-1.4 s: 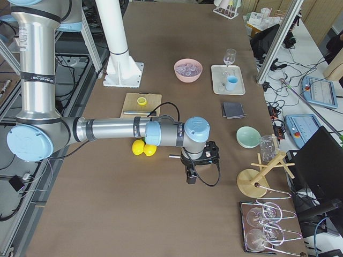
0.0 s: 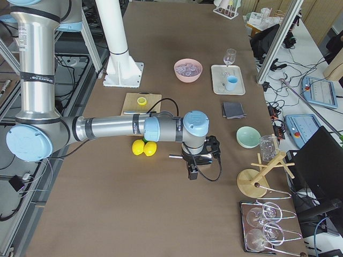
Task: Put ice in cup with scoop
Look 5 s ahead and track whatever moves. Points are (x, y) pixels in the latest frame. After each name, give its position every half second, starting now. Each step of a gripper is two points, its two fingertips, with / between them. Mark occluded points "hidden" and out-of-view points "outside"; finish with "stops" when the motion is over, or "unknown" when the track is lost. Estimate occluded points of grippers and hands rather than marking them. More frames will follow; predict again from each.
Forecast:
metal scoop: (195, 157) (195, 157) (195, 157) (195, 157) (195, 157) (195, 157) (194, 157) (195, 152) (200, 130) (199, 107) (198, 85)
robot's left gripper: outside/(194, 2) outside/(196, 2) (199, 3)/(196, 8) (199, 6)/(195, 10) (197, 5)/(195, 9) (200, 9)/(196, 14) (199, 18)/(194, 22) (196, 28)/(189, 30) (190, 40)/(181, 41) (182, 50)/(172, 49) (182, 55)/(171, 54)
robot's right gripper: (187, 158)/(191, 177) (184, 157)/(186, 175) (187, 143)/(189, 159) (185, 143)/(187, 157) (179, 151)/(182, 165) (175, 152)/(178, 166) (174, 154)/(176, 165) (175, 155)/(175, 159) (179, 135)/(180, 139) (184, 112)/(186, 115) (187, 96)/(191, 98)

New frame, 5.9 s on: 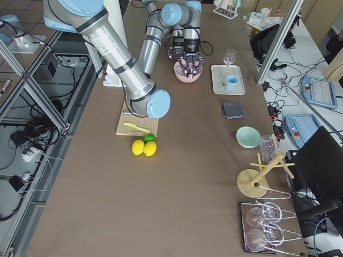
robot's right gripper: (189, 75)/(193, 75) (189, 70)/(192, 70) (186, 71)/(189, 72) (187, 71)/(190, 71) (189, 70)/(193, 70) (190, 70)/(194, 70) (189, 72)/(192, 73) (187, 75)/(190, 76) (187, 81)/(191, 81) (185, 84)/(188, 84) (183, 86)/(186, 86)

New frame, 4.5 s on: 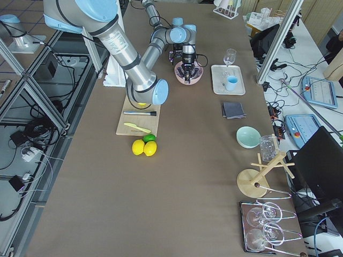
metal scoop: (189, 73) (188, 74) (191, 72) (195, 68) (201, 68) (209, 77) (214, 77) (218, 77) (221, 77) (223, 76) (224, 74)
robot's left gripper: (184, 65)/(174, 66) (184, 66)/(173, 66) (184, 66)/(173, 66) (184, 66)/(173, 66) (184, 65)/(173, 66) (184, 65)/(174, 66) (184, 65)/(174, 65) (184, 64)/(174, 64) (185, 63)/(174, 64) (190, 58)/(180, 59) (197, 46)/(187, 47)
robot's right gripper: (186, 83)/(189, 84) (183, 86)/(186, 86) (183, 87)/(185, 87) (183, 81)/(186, 82) (191, 81)/(193, 82) (195, 89)/(198, 91) (201, 87)/(203, 89) (206, 81)/(208, 82) (210, 79)/(213, 80) (212, 78)/(215, 80) (214, 77)/(216, 79)

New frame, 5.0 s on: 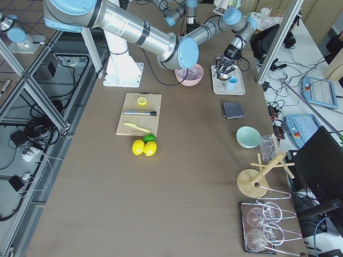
metal scoop: (223, 74) (227, 75) (230, 76) (233, 77) (229, 90) (217, 112) (210, 132) (206, 150) (202, 159) (200, 162) (199, 163)
robot's left gripper: (196, 46)/(187, 48) (202, 32)/(195, 36) (205, 16)/(200, 21) outside/(200, 4) outside outside outside outside/(197, 1) stops
robot's right gripper: (214, 77)/(216, 79) (216, 76)/(218, 78) (220, 77)/(223, 78) (219, 82)/(222, 85) (203, 105)/(205, 108) (189, 123)/(190, 126) (184, 141)/(184, 145) (183, 152)/(183, 155) (181, 157)/(180, 160) (179, 158)/(178, 162) (178, 158)/(177, 162)

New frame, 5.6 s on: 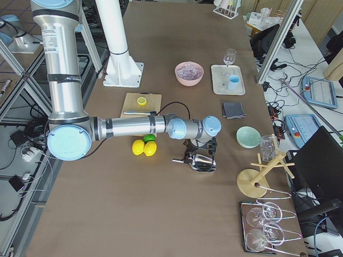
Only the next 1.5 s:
robot's right gripper: (184, 145)/(183, 160) (198, 150)/(197, 167) (189, 168)/(188, 188) (186, 171)/(185, 191)

